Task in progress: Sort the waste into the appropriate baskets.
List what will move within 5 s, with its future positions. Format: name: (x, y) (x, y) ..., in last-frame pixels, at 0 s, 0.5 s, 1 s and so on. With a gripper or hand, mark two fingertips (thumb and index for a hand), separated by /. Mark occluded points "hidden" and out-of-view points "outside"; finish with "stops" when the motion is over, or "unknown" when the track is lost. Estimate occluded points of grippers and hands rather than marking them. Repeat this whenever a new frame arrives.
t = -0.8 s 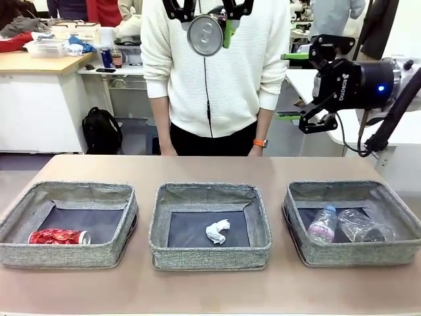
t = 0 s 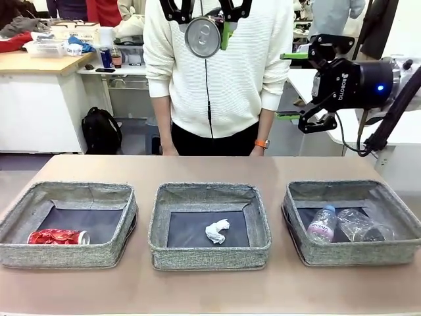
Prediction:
black Pepsi can: (207, 33) (207, 33) (207, 33) (181, 51) (107, 122) (51, 199) (55, 209) (73, 216) (90, 214) (89, 215) (87, 217)
hand on the left: (178, 166)/(172, 175) (156, 158)/(138, 168) (134, 151)/(104, 160) (131, 156)/(101, 165) (131, 156)/(102, 165) (131, 156)/(102, 166) (132, 157)/(103, 166) (130, 158)/(102, 167) (128, 157)/(101, 167) (147, 150)/(139, 158) (163, 158)/(158, 167)
hand on the right: (249, 166)/(253, 175) (249, 165)/(253, 174) (248, 165)/(252, 174) (249, 165)/(252, 174) (249, 165)/(253, 174) (249, 165)/(253, 174) (248, 165)/(252, 174) (246, 165)/(250, 174) (242, 164)/(245, 173) (233, 163)/(237, 173) (230, 164)/(234, 173)
robot's left gripper: (226, 50)/(200, 51) (226, 50)/(200, 50) (226, 50)/(200, 50) (216, 62)/(192, 61) (108, 137)/(84, 135) (55, 234)/(29, 240) (70, 214)/(47, 220) (72, 213)/(40, 222) (82, 205)/(33, 219) (112, 167)/(65, 181) (124, 57)/(100, 99)

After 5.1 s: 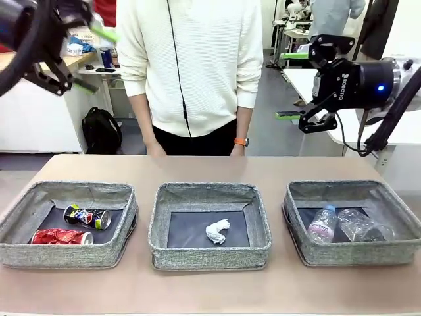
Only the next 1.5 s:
hand on the left: (166, 161)/(159, 170) (155, 165)/(149, 174) (164, 166)/(158, 175) (172, 166)/(166, 175)
hand on the right: (230, 164)/(234, 173) (232, 165)/(236, 174) (238, 166)/(242, 175) (244, 167)/(248, 176)
robot's left gripper: (116, 39)/(100, 88) outside/(111, 66) outside/(105, 61) outside/(106, 61)

